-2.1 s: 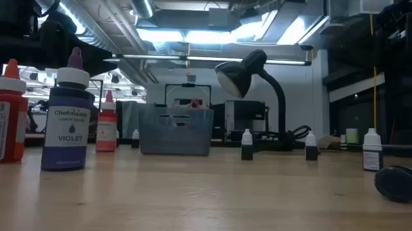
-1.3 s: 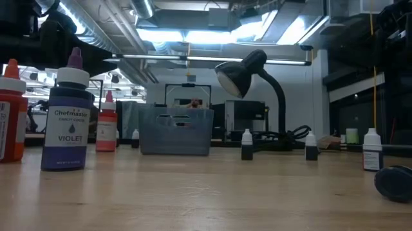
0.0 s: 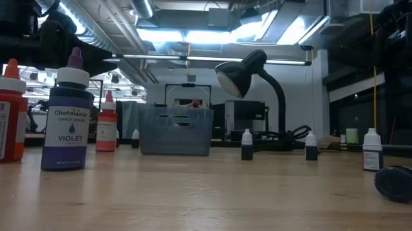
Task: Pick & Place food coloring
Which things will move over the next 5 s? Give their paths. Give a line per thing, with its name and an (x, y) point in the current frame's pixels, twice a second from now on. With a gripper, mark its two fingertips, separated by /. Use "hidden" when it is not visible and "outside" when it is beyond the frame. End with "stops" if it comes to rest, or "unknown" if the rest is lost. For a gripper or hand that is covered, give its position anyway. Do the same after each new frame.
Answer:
robot's left gripper: (117, 67)/(112, 57) (117, 67)/(112, 57) (117, 67)/(112, 57) (117, 68)/(112, 57) (117, 54)/(111, 40) (112, 26)/(106, 9) (111, 4)/outside outside outside (141, 15)/(150, 5) (142, 25)/(155, 18)

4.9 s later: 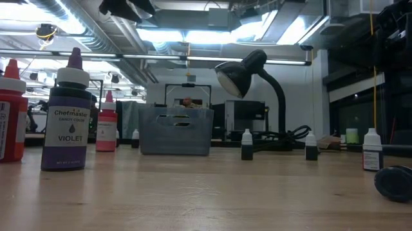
robot's left gripper: (143, 23)/(155, 16) (135, 41)/(148, 39) (135, 67)/(145, 67) (141, 92)/(146, 91) (137, 102)/(136, 101) (135, 115)/(132, 116) (136, 126)/(133, 128) (138, 133)/(135, 136) (137, 135)/(134, 138) (137, 137)/(136, 138) (134, 137)/(133, 137)

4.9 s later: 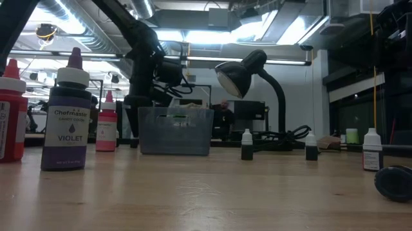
small dark food coloring bottle: (134, 139) (129, 119) (124, 99) (125, 86) (129, 79) (148, 75) (176, 76) (190, 93) (196, 109) (194, 120) (195, 126)
robot's left gripper: (135, 137)/(135, 137) (135, 130)/(135, 130) (131, 99)/(131, 98) (109, 76)/(108, 75) (121, 73)/(120, 72) (151, 72)/(151, 71) (180, 74)/(179, 73) (193, 92)/(193, 91) (198, 105)/(198, 105) (197, 114)/(197, 114) (197, 128)/(197, 128)

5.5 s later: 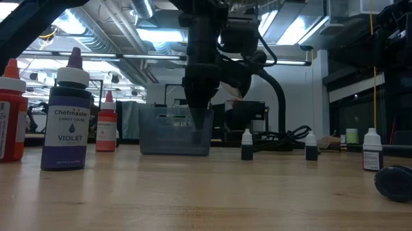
small dark food coloring bottle: (198, 132) (196, 137) (195, 141) stops
robot's left gripper: (198, 128)/(198, 128) (196, 136)/(196, 136) (197, 136)/(197, 136) (198, 122)/(199, 120) (191, 89)/(191, 83) (151, 92)/(153, 88) (123, 104)/(129, 103) (120, 116)/(128, 116) (117, 125)/(125, 125) (113, 134)/(121, 135) (111, 137)/(119, 138)

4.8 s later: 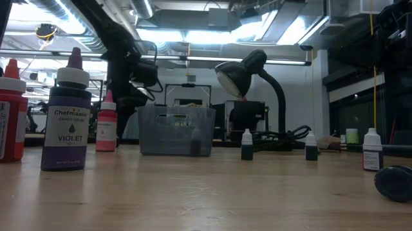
small red food coloring bottle: (116, 139) (116, 139) (116, 139) (111, 118) (101, 97) (115, 90) (155, 88) (179, 96) (189, 112) (192, 124) (193, 133)
robot's left gripper: (111, 137)/(119, 138) (114, 137)/(119, 138) (115, 137)/(117, 137) (112, 115)/(113, 115) (94, 95)/(95, 95) (117, 84)/(118, 84) (162, 83)/(162, 83) (182, 92)/(182, 91) (190, 109)/(191, 109) (196, 120)/(196, 120) (195, 134)/(195, 134)

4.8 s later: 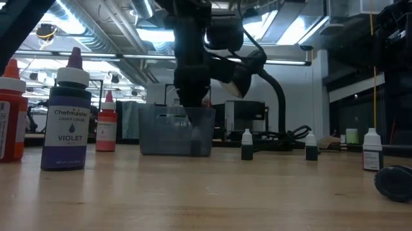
small red food coloring bottle: (192, 130) (194, 139) (196, 141) (202, 141) stops
robot's left gripper: (196, 128)/(196, 128) (196, 136)/(196, 137) (196, 135)/(196, 136) (203, 124)/(204, 123) (201, 97)/(200, 94) (182, 88)/(181, 83) (149, 91)/(151, 87) (123, 96)/(128, 93) (111, 93)/(117, 89) (98, 83)/(105, 78) (90, 74)/(99, 68)

